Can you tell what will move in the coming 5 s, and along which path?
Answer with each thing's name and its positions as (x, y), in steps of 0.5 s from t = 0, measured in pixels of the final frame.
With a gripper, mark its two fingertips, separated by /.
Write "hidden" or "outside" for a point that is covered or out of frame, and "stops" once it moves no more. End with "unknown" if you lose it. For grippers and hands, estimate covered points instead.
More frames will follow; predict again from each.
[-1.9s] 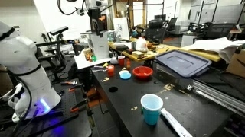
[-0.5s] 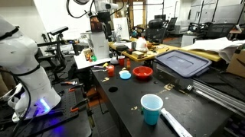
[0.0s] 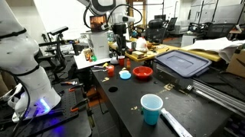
blue plastic cup: (152, 109) (152, 109) (152, 109) (152, 109) (152, 109) (152, 107) (153, 96) (154, 84) (151, 73) (140, 63) (133, 59)
gripper: (124, 54)/(120, 51) (131, 69)/(128, 65) (138, 79)/(135, 73) (145, 92)/(142, 84) (148, 99)/(145, 91) (149, 102)/(147, 98) (151, 96)/(151, 96) (155, 83)/(154, 83) (147, 66)/(147, 66) (137, 58)/(137, 58) (129, 54)/(129, 54)

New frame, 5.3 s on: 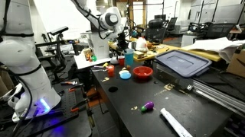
blue plastic cup: (129, 57) (122, 57) (116, 57) (115, 57) (117, 60) (117, 62) stops
gripper: (126, 53)/(125, 53) (118, 53)/(118, 53) (113, 53)/(113, 53) (111, 54)/(111, 54) (114, 57)/(113, 57) (115, 59)/(114, 59) (117, 57)/(112, 57) (119, 48)/(112, 50) (123, 45)/(116, 46) (129, 45)/(121, 46) (133, 47)/(127, 48)

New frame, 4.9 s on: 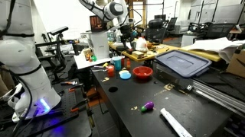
gripper: (132, 46)/(126, 47) (136, 49)/(131, 49) (137, 53)/(134, 51) (136, 56)/(134, 53) (133, 64)/(132, 60) (132, 76)/(130, 71) (132, 89)/(130, 82) (135, 99)/(132, 91) (141, 104)/(135, 96) (147, 113)/(139, 103) (153, 112)/(144, 103)

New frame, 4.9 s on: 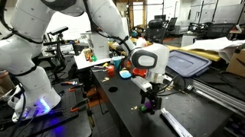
purple toy eggplant: (148, 107) (146, 106) (145, 105) (145, 106) (145, 106) (145, 107) (144, 106) (141, 101) (137, 87) (133, 73) (127, 67)
gripper: (152, 114)/(143, 104) (153, 108)/(147, 102) (150, 104)/(149, 103) (152, 106)/(147, 102) (155, 105)/(145, 97) (151, 109)/(142, 100) (146, 110)/(141, 104) (144, 105)/(141, 101) (142, 87)/(138, 85) (136, 75)/(132, 73) (129, 69)/(125, 68)

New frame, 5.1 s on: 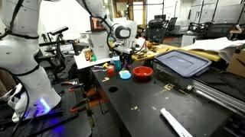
purple toy eggplant: (125, 67) (120, 65) (114, 63) (108, 59) (104, 57) (103, 59) (104, 64) (104, 66) (103, 67) (103, 70) (103, 72)
gripper: (127, 68)/(124, 67) (122, 68)/(119, 66) (116, 66)/(113, 64) (110, 61)/(107, 59) (105, 58)/(102, 57) (104, 61)/(101, 60) (106, 66)/(103, 65) (104, 67)/(102, 65) (103, 70)/(101, 69) (103, 72)/(101, 71) (106, 71)/(100, 68)

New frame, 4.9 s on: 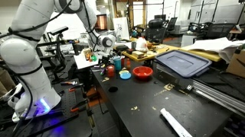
gripper: (105, 71)/(100, 69) (110, 65)/(104, 62) (117, 56)/(110, 52) (125, 51)/(119, 48) (132, 53)/(128, 50) (130, 58)/(128, 55) (123, 60)/(120, 57) (118, 64)/(115, 61) (121, 67)/(115, 65) (120, 66)/(113, 64) (118, 65)/(110, 64)

